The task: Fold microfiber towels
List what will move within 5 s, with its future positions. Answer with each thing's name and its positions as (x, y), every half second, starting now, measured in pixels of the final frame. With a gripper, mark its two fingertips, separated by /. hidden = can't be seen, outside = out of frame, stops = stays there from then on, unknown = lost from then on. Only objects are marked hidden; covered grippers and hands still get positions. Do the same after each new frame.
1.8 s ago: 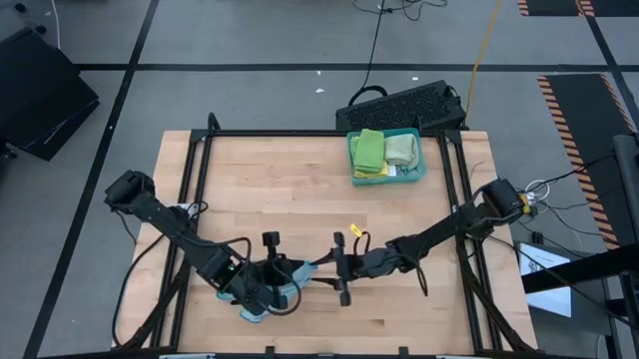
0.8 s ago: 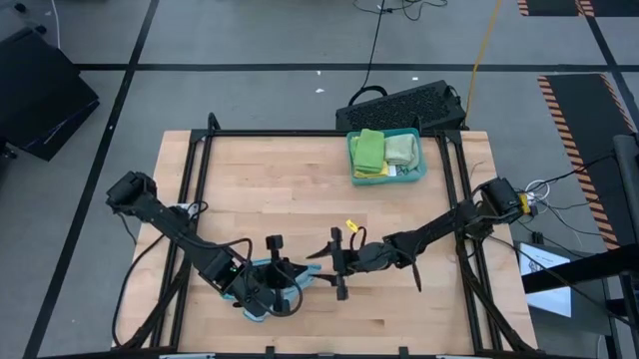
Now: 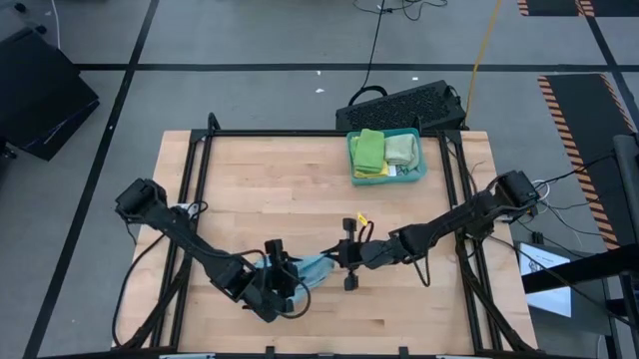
light blue microfiber towel: (288, 278) (303, 273) (307, 272) (308, 272) (309, 272) (310, 271) (312, 260) (317, 249) (314, 259) (313, 241) (315, 236)
robot's left gripper: (302, 260)/(305, 276) (271, 264)/(275, 280) (258, 275)/(260, 286) (260, 272)/(261, 276) (259, 276)/(259, 276) (260, 258)/(260, 258) (255, 250)/(255, 250) (249, 220)/(249, 220) (242, 243)/(242, 243) (245, 183)/(245, 184) (250, 188)/(250, 188)
robot's right gripper: (321, 253)/(321, 253) (341, 242)/(341, 242) (343, 241)/(343, 241) (343, 241)/(343, 241) (341, 241)/(341, 241) (353, 235)/(353, 234) (362, 239)/(362, 238) (371, 212)/(371, 212) (375, 241)/(375, 240) (359, 211)/(359, 211) (357, 194)/(357, 194)

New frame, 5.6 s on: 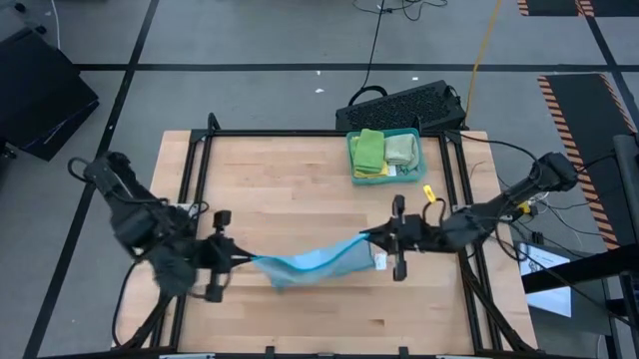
light blue microfiber towel: (319, 262) (316, 279) (326, 259) (335, 241) (334, 237) (334, 238) (334, 240) stops
robot's left gripper: (257, 257)/(257, 257) (260, 255)/(260, 255) (267, 200)/(267, 200) (294, 223)/(294, 223) (287, 167)/(287, 167) (290, 172)/(290, 173) (287, 187)/(287, 188) (288, 200)/(288, 201) (289, 221)/(289, 222) (288, 231)/(288, 232) (290, 235)/(290, 236)
robot's right gripper: (359, 234)/(359, 234) (369, 256)/(369, 255) (364, 207)/(364, 206) (379, 205)/(379, 204) (385, 195)/(385, 195) (388, 187)/(388, 186) (381, 209)/(381, 208) (381, 222)/(381, 222) (379, 240)/(379, 240) (375, 250)/(375, 250) (376, 253)/(376, 253)

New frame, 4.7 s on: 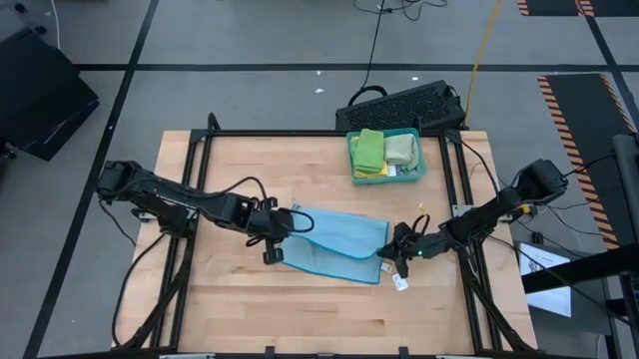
robot's left gripper: (288, 234)/(288, 235) (288, 235)/(288, 236) (287, 235)/(288, 238) (285, 235)/(285, 239) (283, 236)/(283, 240) (284, 235)/(285, 239) (285, 236)/(285, 239) (283, 244)/(283, 244) (280, 248)/(280, 249) (280, 245)/(280, 248) (279, 248)/(278, 256)
robot's right gripper: (376, 253)/(376, 253) (376, 254)/(376, 253) (377, 260)/(378, 256) (381, 273)/(381, 264) (380, 276)/(379, 266) (377, 277)/(376, 268) (377, 273)/(377, 273) (375, 275)/(375, 275) (377, 281)/(377, 281) (380, 284)/(379, 279) (377, 280)/(376, 272)

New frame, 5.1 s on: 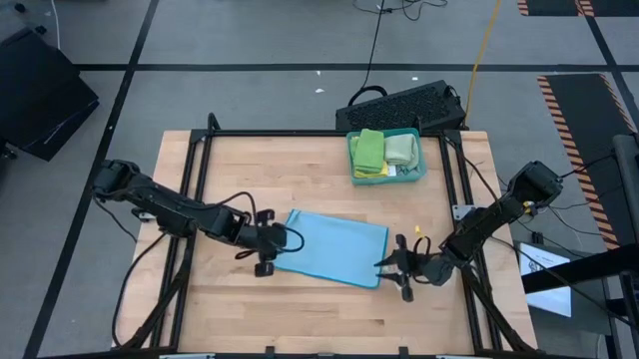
light blue microfiber towel: (332, 248) (331, 248) (326, 247) (326, 246) (321, 243) (316, 239) (310, 235) (304, 230) stops
robot's left gripper: (283, 243)/(283, 252) (298, 216)/(300, 224) (286, 207)/(288, 215) (276, 198)/(278, 206) (302, 222)/(304, 229) (288, 224)/(289, 231) (283, 200)/(285, 207) (323, 239)/(325, 250) (347, 261)/(350, 278) (344, 260)/(348, 271) (345, 256)/(346, 259)
robot's right gripper: (375, 276)/(375, 267) (362, 249)/(363, 243) (358, 253)/(358, 252) (363, 255)/(363, 255) (362, 254)/(362, 254) (368, 257)/(368, 252) (365, 239)/(367, 230) (366, 237)/(367, 231) (371, 236)/(372, 229) stops

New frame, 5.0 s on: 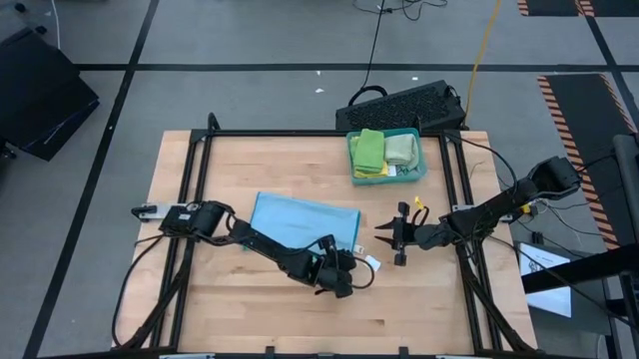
light blue microfiber towel: (303, 230) (305, 237) (299, 240) (296, 242) (294, 245) (289, 250) (286, 254) (285, 251) (285, 246) stops
robot's left gripper: (345, 256)/(346, 259) (341, 270)/(341, 270) (325, 273)/(325, 273) (315, 276)/(315, 277) (309, 274)/(310, 274) (293, 283)/(293, 284) (270, 294)/(270, 295) (261, 267)/(261, 268) (256, 241)/(256, 241) (257, 234)/(257, 234) (257, 228)/(258, 229)
robot's right gripper: (374, 236)/(375, 228) (372, 251)/(372, 240) (363, 266)/(360, 249) (353, 267)/(350, 253) (351, 265)/(350, 262) (332, 283)/(332, 282) (323, 295)/(323, 295) (310, 250)/(310, 250) (309, 227)/(309, 227) (307, 222)/(307, 222) (307, 217)/(307, 213)

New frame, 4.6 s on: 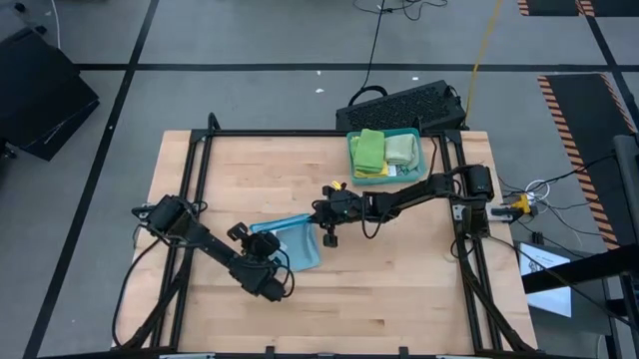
robot's left gripper: (257, 231)/(257, 231) (256, 227)/(258, 229) (255, 215)/(262, 220) (260, 225)/(263, 228) (253, 223)/(254, 223) (262, 223)/(263, 224) (289, 250)/(292, 256) (287, 262)/(290, 277) (274, 255)/(277, 269) (273, 258)/(274, 262) (275, 269)/(275, 270)
robot's right gripper: (307, 219)/(307, 219) (307, 215)/(308, 207) (305, 241)/(304, 232) (301, 248)/(301, 246) (309, 246)/(309, 246) (298, 220)/(298, 220) (310, 217)/(310, 217) (327, 248)/(327, 247) (328, 268)/(327, 260) (323, 268)/(321, 259) (322, 266)/(322, 265)

